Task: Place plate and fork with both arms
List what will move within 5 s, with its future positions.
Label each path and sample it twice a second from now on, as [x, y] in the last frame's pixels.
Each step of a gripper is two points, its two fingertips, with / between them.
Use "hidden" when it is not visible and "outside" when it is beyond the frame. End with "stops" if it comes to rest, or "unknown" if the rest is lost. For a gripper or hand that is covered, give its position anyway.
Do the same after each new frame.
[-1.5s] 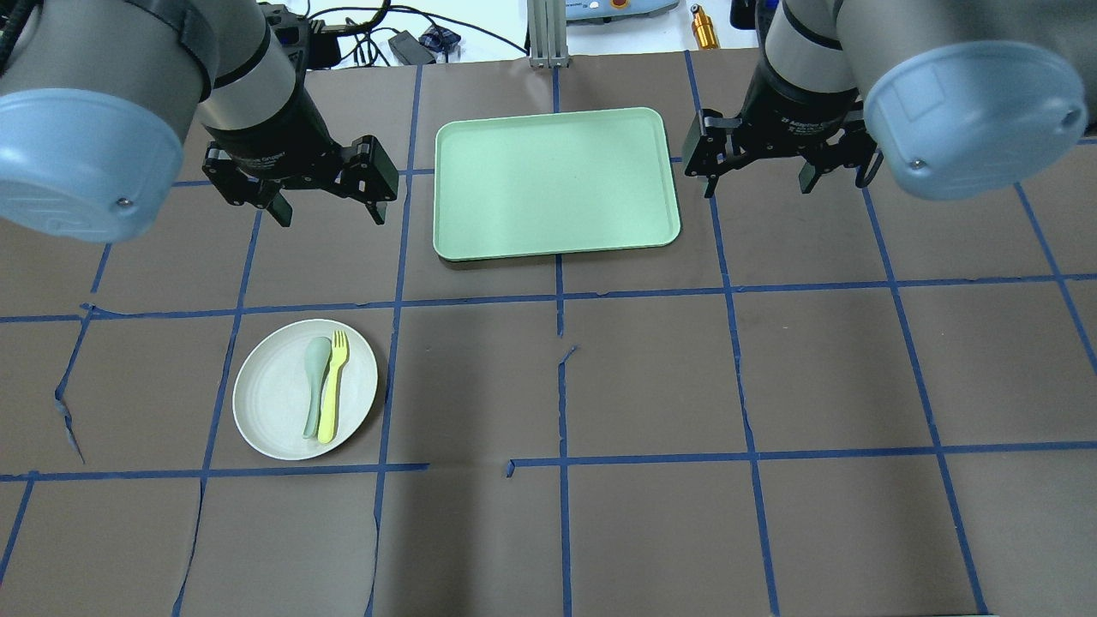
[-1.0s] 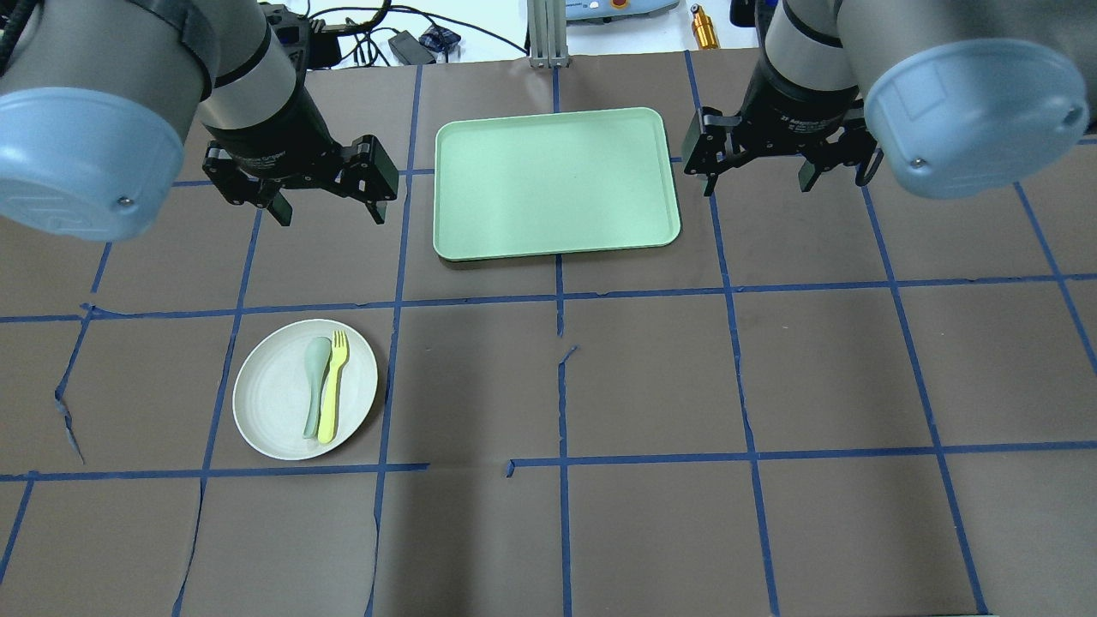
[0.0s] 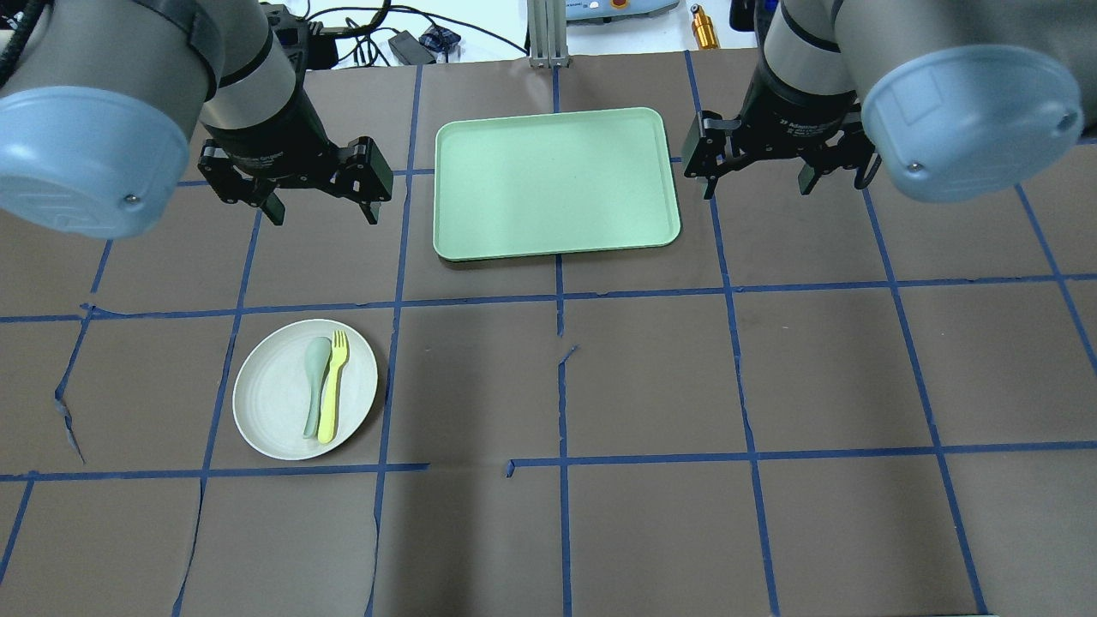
white round plate: [305, 389] [305, 389] [305, 389] [305, 389] [305, 389] [305, 389] [320, 362] [346, 322] [423, 236] [498, 164] [543, 165]
yellow plastic fork: [333, 387] [333, 387] [333, 387] [333, 387] [333, 387] [333, 387] [347, 361] [371, 321] [447, 237] [520, 168] [564, 168]
pale green spoon: [315, 382] [315, 382] [315, 382] [315, 382] [315, 382] [315, 382] [329, 357] [354, 319] [429, 239] [503, 173] [547, 175]
robot's left gripper: [284, 217]/[370, 214] [284, 217]/[370, 215] [282, 232]/[365, 230] [233, 311]/[300, 307] [210, 376]/[263, 372] [231, 390]/[254, 388] [239, 386]/[243, 386] [274, 324]/[277, 324] [371, 210]/[373, 209] [462, 160]/[464, 159] [485, 172]/[487, 172]

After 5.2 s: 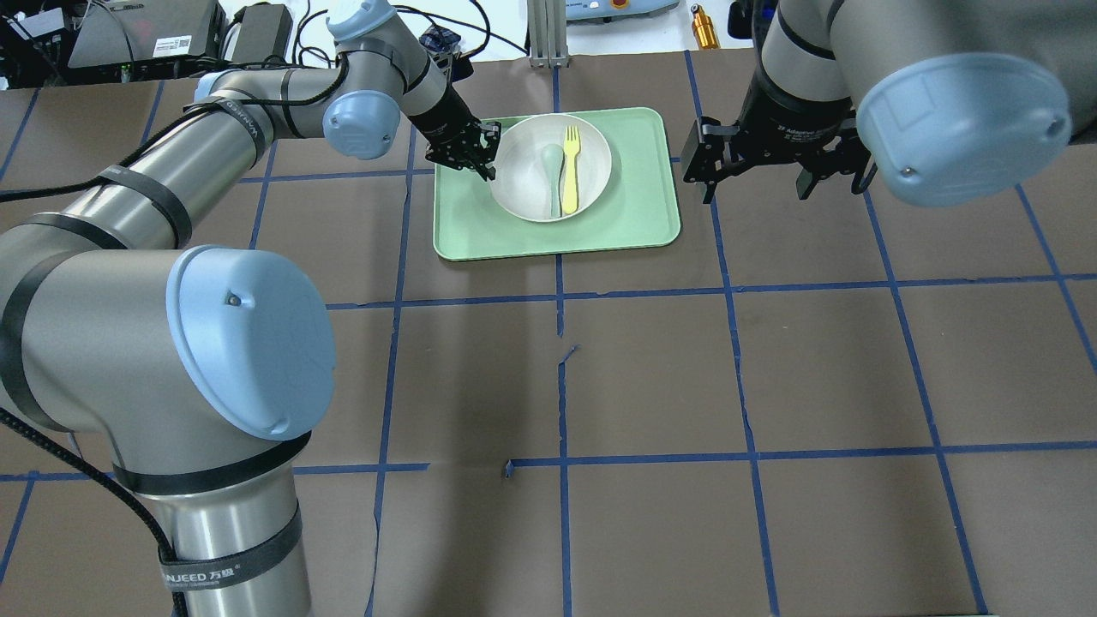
robot's left gripper: [479, 169]/[486, 167] [398, 161]/[449, 150] [340, 178]/[410, 170] [307, 210]/[390, 200] [305, 221]/[389, 210] [303, 218]/[387, 206] [301, 221]/[385, 210] [292, 220]/[377, 210] stops
robot's right gripper: [710, 195]/[798, 191] [710, 196]/[798, 192] [710, 198]/[798, 194] [709, 196]/[797, 192] [700, 192]/[785, 190] [601, 161]/[670, 157] [565, 174]/[624, 172] [554, 173]/[596, 174] [565, 184]/[585, 184] stops

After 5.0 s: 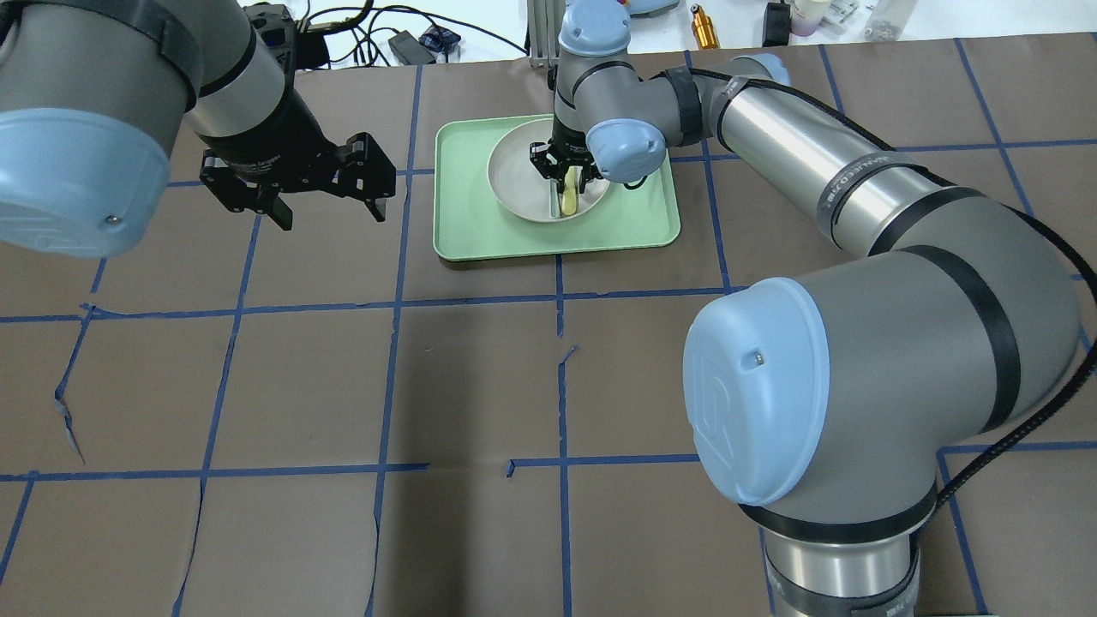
yellow plastic fork: [569, 175] [572, 175] [573, 162] [602, 144] [623, 152] [636, 170] [643, 180] stops
robot's right gripper: [564, 186]/[584, 186] [567, 188]/[581, 188] [567, 177]/[579, 177] [589, 152]/[601, 152] [637, 164]/[649, 163] [641, 188]/[653, 188] [627, 176]/[675, 172] [719, 153]/[793, 143] [780, 175]/[872, 165] [771, 163]/[865, 171] [760, 186]/[857, 191]

